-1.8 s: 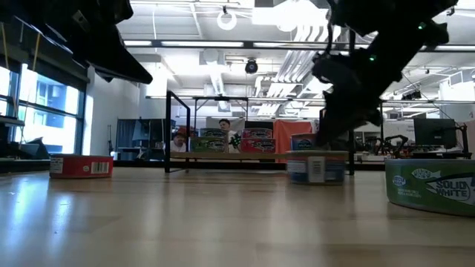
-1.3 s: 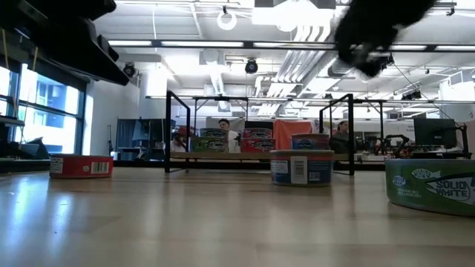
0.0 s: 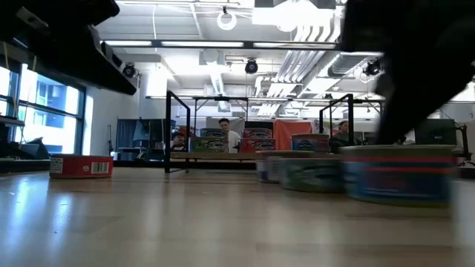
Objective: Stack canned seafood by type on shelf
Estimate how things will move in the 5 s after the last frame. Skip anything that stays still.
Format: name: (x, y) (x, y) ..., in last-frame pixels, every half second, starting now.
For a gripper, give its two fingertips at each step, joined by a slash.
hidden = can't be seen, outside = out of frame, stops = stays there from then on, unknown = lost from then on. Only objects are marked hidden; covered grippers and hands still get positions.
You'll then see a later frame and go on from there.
blue salmon can: (285, 167) (272, 166) (255, 166) (233, 166) (211, 165) (207, 165) (205, 165) (198, 160) (201, 140) stops
green tuna can: (317, 174) (294, 172) (280, 171) stops
blue salmon can: (399, 175) (362, 173) (341, 171) stops
robot's left gripper: (134, 91)/(134, 91) (161, 47)/(160, 47) (121, 99)/(121, 99) (137, 58)/(137, 58) (163, 59)/(163, 59) (187, 106)/(181, 108) (197, 150)/(194, 155) (197, 142)/(197, 142) (201, 110)/(201, 110) stops
robot's right gripper: (381, 159)/(381, 159) (299, 110)/(299, 110) (270, 132)/(270, 132) (197, 117)/(197, 117) (246, 45)/(246, 45) (324, 71)/(324, 71) (322, 85)/(322, 85) (250, 84)/(247, 85) (246, 142)/(243, 126) (231, 132)/(228, 114) (206, 153)/(210, 129)

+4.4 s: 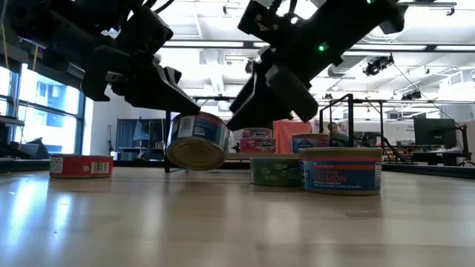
blue salmon can: (198, 141) (198, 140) (199, 137) (204, 132) (214, 126) (204, 124) (194, 123) (178, 101) (148, 16) (155, 6) (159, 15)
robot's left gripper: (199, 111)/(199, 111) (200, 110)/(200, 110) (196, 110)/(196, 110) (172, 98)/(166, 102) (206, 100)/(200, 116) (212, 91)/(207, 110) (209, 114)/(203, 124) (188, 100)/(184, 104) (151, 7)/outside outside (160, 8)/(147, 1)
robot's right gripper: (231, 126)/(233, 110) (210, 158)/(211, 131) (202, 141)/(207, 130) (206, 123)/(213, 116) (214, 118)/(218, 112) (213, 118)/(219, 114) (200, 110)/(206, 108) (243, 68)/(250, 68) (208, 10)/(214, 28) outside outside/(167, 0)

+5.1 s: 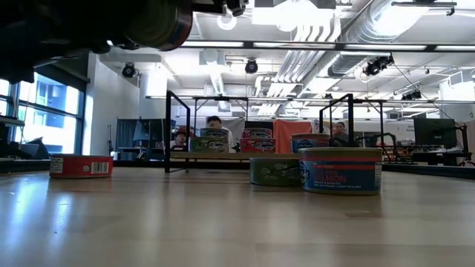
blue salmon can: (160, 17) (233, 60) (287, 99) (304, 120) (308, 124) (307, 127) stops
green tuna can: (280, 171) (280, 171) (280, 171) (280, 171) (280, 171) (280, 171) (280, 171) (280, 171) (246, 171) (227, 171) (229, 171)
robot's left gripper: (160, 10)/(148, 4) (172, 57)/(165, 58) (172, 60)/(165, 58) (171, 62)/(163, 59) (169, 65)/(160, 62) (169, 65)/(159, 63) (165, 67)/(156, 63) (227, 107)/(214, 113) (239, 143)/(234, 155) (188, 123)/(176, 128) (220, 156)/(206, 166)
robot's right gripper: outside/(168, 2) (221, 16)/(229, 18) (283, 98)/(286, 90) (298, 125)/(297, 116) (306, 131)/(304, 119) (301, 128)/(299, 117) (261, 126)/(263, 120) (334, 146)/(334, 140) (275, 158)/(278, 159) (205, 124)/(210, 127) (265, 71)/(267, 73)

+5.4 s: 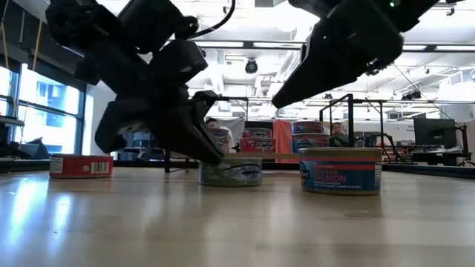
green tuna can: (230, 171) (208, 156) (194, 149) (198, 145) (215, 147) (214, 148) (211, 151) (207, 125) (207, 95) (211, 111) (212, 116)
robot's left gripper: (219, 165)/(218, 166) (203, 124)/(203, 124) (188, 119)/(188, 119) (201, 97)/(199, 96) (229, 107)/(220, 115) (224, 119)/(216, 127) (215, 130)/(209, 134) (208, 98)/(204, 98) (200, 64)/(192, 60) (220, 84)/(210, 86) (221, 108)/(213, 112)
robot's right gripper: (276, 104)/(275, 103) (256, 138)/(253, 120) (216, 158)/(220, 137) (216, 149)/(220, 142) (229, 147)/(235, 145) (228, 146)/(233, 144) (232, 134)/(241, 130) (245, 134)/(256, 131) (209, 76)/(217, 80) (219, 113)/(224, 112) (219, 114)/(224, 113)

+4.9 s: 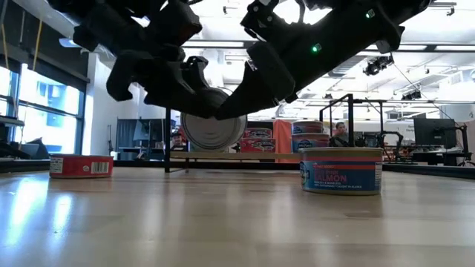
green tuna can: (214, 119) (204, 106) (207, 106) (206, 119) (205, 123) (206, 128) (207, 131) stops
red tuna can: (81, 166) (81, 166) (81, 166) (81, 166) (81, 166) (81, 166) (81, 166) (81, 166) (95, 167) (150, 170) (154, 170)
robot's left gripper: (222, 110)/(211, 115) (203, 98)/(201, 105) (212, 96)/(212, 104) (210, 115)/(207, 125) (211, 119)/(206, 132) (213, 122)/(207, 137) (220, 106)/(217, 121) (141, 87)/(133, 92) (67, 153)/(68, 160) (146, 113)/(141, 111) (130, 166)/(126, 171)
robot's right gripper: (219, 113)/(224, 112) (252, 125)/(263, 118) (288, 102)/(301, 94) (287, 102)/(301, 94) (287, 103)/(301, 95) (287, 103)/(301, 95) (286, 102)/(300, 95) (241, 112)/(254, 112) (237, 83)/(245, 83) (241, 89)/(249, 92) (194, 143)/(198, 149)

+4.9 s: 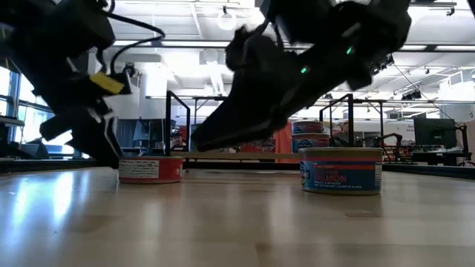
blue salmon can: (341, 171) (341, 171) (341, 171) (341, 171) (341, 171) (341, 171) (366, 173) (376, 173) stops
red tuna can: (150, 170) (172, 171) (172, 171) (170, 170) (170, 170) (176, 170) (178, 171) (196, 171) (256, 159) (285, 153) (286, 168)
robot's left gripper: (121, 160)/(118, 167) (143, 139)/(136, 139) (140, 160)/(139, 161) (151, 154)/(151, 154) (140, 171)/(140, 171) (136, 166)/(136, 166) (154, 130)/(148, 131) (175, 166)/(166, 174) (240, 150)/(240, 150) (272, 102)/(272, 102) (280, 118)/(278, 120)
robot's right gripper: (197, 136)/(201, 144) (227, 161)/(229, 161) (206, 161)/(206, 162) (207, 166)/(207, 166) (209, 176)/(209, 176) (239, 176)/(239, 176) (238, 179)/(238, 179) (281, 80)/(281, 80) (359, 30)/(359, 30) (371, 46)/(371, 46) (368, 57)/(368, 57)

